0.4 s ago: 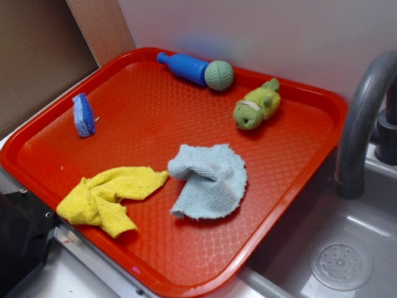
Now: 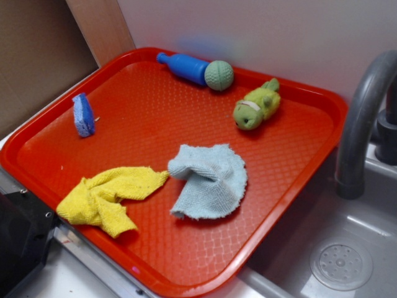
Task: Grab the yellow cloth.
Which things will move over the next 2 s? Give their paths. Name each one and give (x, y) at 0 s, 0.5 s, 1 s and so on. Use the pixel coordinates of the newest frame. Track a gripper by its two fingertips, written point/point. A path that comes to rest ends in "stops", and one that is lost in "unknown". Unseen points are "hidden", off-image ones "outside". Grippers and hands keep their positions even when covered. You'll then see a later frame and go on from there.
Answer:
yellow cloth: (109, 197) (109, 197) (108, 198) (106, 201) (104, 204)
robot's right gripper: outside (15, 124)/(45, 134) (94, 175)/(118, 196) (103, 198)/(122, 218) (100, 196)/(112, 208)

